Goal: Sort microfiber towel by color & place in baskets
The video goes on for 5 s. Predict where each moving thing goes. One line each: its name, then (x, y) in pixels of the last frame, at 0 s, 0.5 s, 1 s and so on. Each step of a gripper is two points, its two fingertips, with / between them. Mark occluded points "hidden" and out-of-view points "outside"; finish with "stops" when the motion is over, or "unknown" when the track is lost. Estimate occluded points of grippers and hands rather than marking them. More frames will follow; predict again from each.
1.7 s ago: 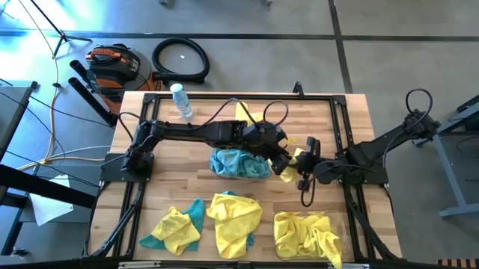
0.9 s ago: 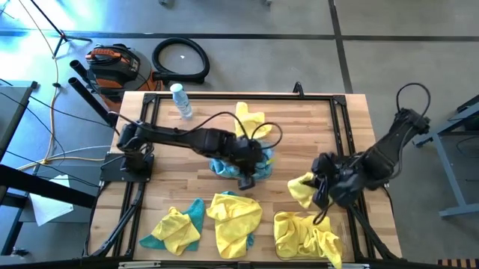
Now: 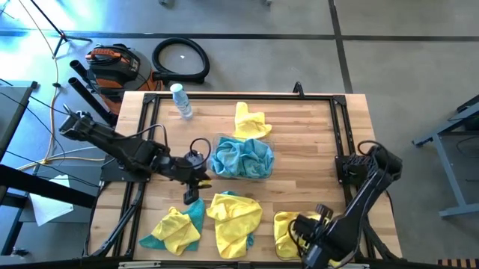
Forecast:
robot's right gripper: (306, 231)/(307, 230) (303, 235)/(303, 234) (301, 233)/(301, 232) (305, 234)/(309, 227) (304, 228)/(310, 222) (301, 231)/(308, 226) (300, 236)/(309, 231) (300, 229)/(309, 224) (300, 225)/(308, 220) (302, 225)/(313, 218) (304, 225)/(317, 220)

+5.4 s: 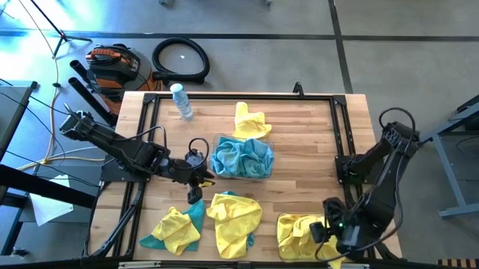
yellow microfiber towel: (309, 237) (309, 236) (309, 234) (309, 231) (310, 229) stops
clear plastic basket with yellow towels: (311, 238) (311, 237) (312, 235) (312, 233) (312, 230) stops
robot's left gripper: (214, 178)/(215, 183) (214, 179)/(215, 184) (214, 179)/(215, 184) (214, 179)/(215, 184) (214, 179)/(215, 184) (214, 179)/(215, 184) (214, 179)/(215, 184) (214, 179)/(215, 184) (212, 181)/(212, 186) (215, 167)/(217, 171) (202, 171)/(206, 173)
robot's right gripper: (315, 236)/(330, 233) (310, 232)/(325, 229) (310, 226)/(324, 223) (316, 229)/(332, 226) (319, 243)/(334, 241) (315, 238)/(330, 235) (315, 240)/(331, 236) (294, 222)/(309, 218) (287, 193)/(301, 187) (296, 170)/(306, 162) (298, 157)/(306, 150)

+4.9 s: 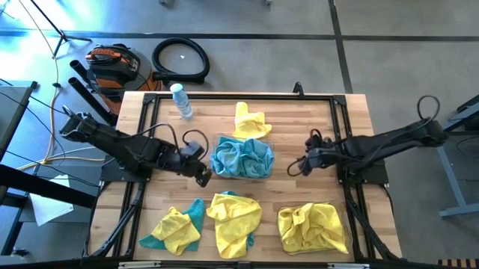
yellow microfiber towel: (176, 230) (176, 230) (176, 230) (176, 230) (176, 232) (180, 232) (212, 196) (240, 167) (255, 160) (256, 154) (254, 150)
robot's left gripper: (208, 168)/(211, 170) (194, 194)/(194, 194) (185, 209)/(185, 209) (180, 212)/(187, 213) (171, 222)/(180, 224) (178, 217)/(178, 217) (202, 176)/(202, 176) (240, 154)/(240, 154) (259, 150)/(259, 150) (253, 141)/(253, 141) (260, 137)/(260, 137)
robot's right gripper: (297, 159)/(305, 152) (299, 154)/(306, 146) (300, 151)/(307, 142) (300, 151)/(307, 142) (300, 152)/(306, 143) (301, 151)/(307, 142) (284, 159)/(285, 149) (277, 150)/(274, 135) (254, 149)/(254, 134) stops

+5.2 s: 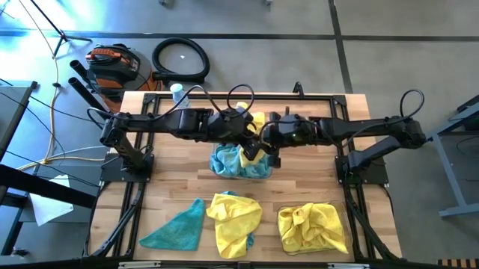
yellow microfiber towel: (253, 148) (279, 163) (296, 188) (308, 217) (311, 225) (311, 227) (311, 229) stops
robot's left gripper: (260, 137)/(260, 137) (240, 139)/(243, 143) (222, 153)/(223, 157) (207, 163)/(208, 167) stops
robot's right gripper: (253, 146)/(253, 140) (278, 156)/(278, 156) (297, 198)/(297, 198) (299, 228)/(299, 228) (300, 234)/(300, 233) (298, 242)/(302, 236) (306, 239)/(311, 232) (300, 231)/(304, 226) (298, 234)/(299, 233) (297, 234)/(298, 233) (299, 240)/(301, 239)

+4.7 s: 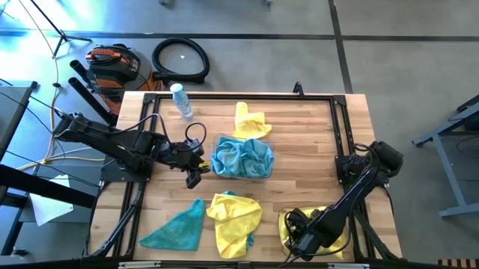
yellow microfiber towel: (251, 123) (251, 123) (251, 123) (251, 123) (251, 123) (251, 123) (251, 123) (251, 123) (251, 123) (254, 117) (267, 131)
robot's left gripper: (208, 166)/(210, 170) (208, 166)/(210, 171) (209, 166)/(210, 170) (223, 162)/(224, 166) (239, 159)/(241, 163) (242, 168)/(244, 171) (236, 180)/(238, 184) (232, 190)/(233, 194) (231, 189)/(232, 193) (231, 186)/(233, 190) (230, 184)/(232, 188)
robot's right gripper: (297, 235)/(298, 234) (301, 233)/(303, 232) (304, 202)/(305, 201) (303, 173)/(303, 173) (302, 162)/(302, 162) (289, 146)/(289, 146) (261, 126)/(264, 121) (251, 122)/(258, 114) (253, 134)/(260, 126) (258, 124)/(259, 123) (267, 101)/(268, 101)

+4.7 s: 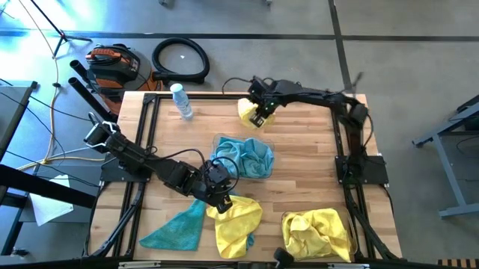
yellow microfiber towel: (255, 112) (275, 143) (295, 174) (310, 220) (313, 236) (312, 233) (310, 235) stops
robot's left gripper: (231, 184)/(233, 188) (230, 187)/(231, 191) (223, 188)/(224, 192) (221, 191)/(222, 195) (221, 192)/(222, 196) (221, 195)/(221, 199) (223, 196)/(223, 200) (222, 198)/(223, 203) stops
robot's right gripper: (259, 115)/(260, 115) (281, 104)/(282, 104) (309, 157)/(309, 157) (327, 237)/(327, 237) (320, 239)/(320, 239) (310, 234)/(310, 234) (301, 242)/(301, 242) (293, 246)/(294, 246) (294, 244)/(296, 241) (299, 240)/(303, 235) (298, 233)/(301, 230)

